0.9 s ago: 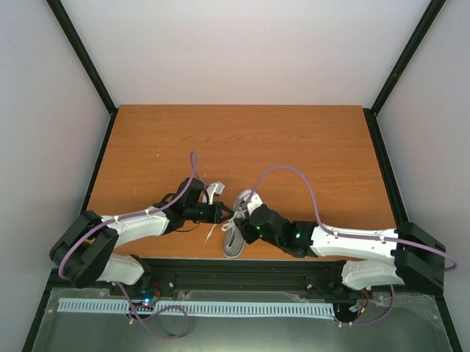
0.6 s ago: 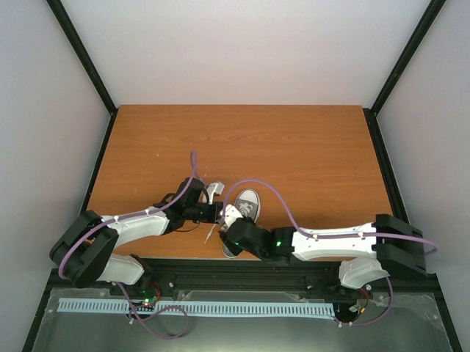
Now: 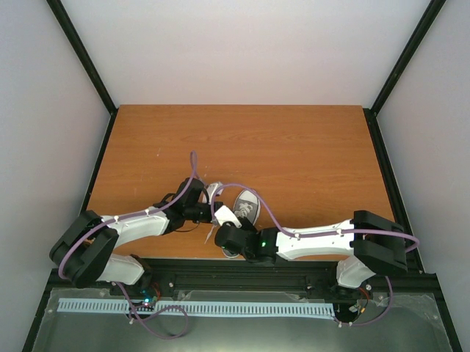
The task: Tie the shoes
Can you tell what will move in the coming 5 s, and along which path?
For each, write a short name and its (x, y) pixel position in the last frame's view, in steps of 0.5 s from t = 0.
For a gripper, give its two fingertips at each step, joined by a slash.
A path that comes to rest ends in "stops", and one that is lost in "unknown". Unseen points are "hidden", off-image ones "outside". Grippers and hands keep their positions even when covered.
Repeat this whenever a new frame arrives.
robot's left gripper: (233, 214)/(233, 214) (232, 213)/(232, 213) (228, 212)/(228, 212) (224, 212)/(224, 212) (221, 212)/(221, 212) (219, 211)/(219, 211) (222, 214)/(222, 214) (225, 214)/(225, 214) (225, 214)/(225, 214) (225, 214)/(225, 214) (225, 210)/(230, 209)
robot's right gripper: (227, 224)/(228, 223) (234, 209)/(234, 209) (247, 209)/(247, 209) (255, 209)/(255, 209) (260, 208)/(260, 208) (261, 208)/(261, 208) (231, 223)/(231, 223) (230, 223)/(248, 210) (251, 211)/(264, 206) (242, 215)/(247, 213) (251, 212)/(251, 212)

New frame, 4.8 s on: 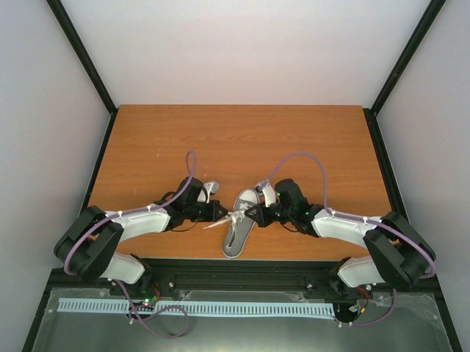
robot's left gripper: (227, 212)/(227, 212) (224, 206)/(233, 205) (229, 210)/(234, 210) (232, 211)/(232, 211) (232, 209)/(232, 209) (227, 208)/(227, 208) (225, 207)/(225, 207) (224, 206)/(224, 206) (221, 204)/(223, 203) (215, 186)/(234, 187) (149, 157)/(165, 145)
robot's right gripper: (246, 213)/(246, 213) (258, 216)/(258, 216) (260, 217)/(260, 217) (248, 210)/(266, 204) (231, 216)/(243, 209) (247, 210)/(247, 210) (257, 223)/(257, 223) (262, 231)/(262, 231) (258, 232)/(266, 230) (247, 213)/(271, 205) (311, 156)/(334, 163)

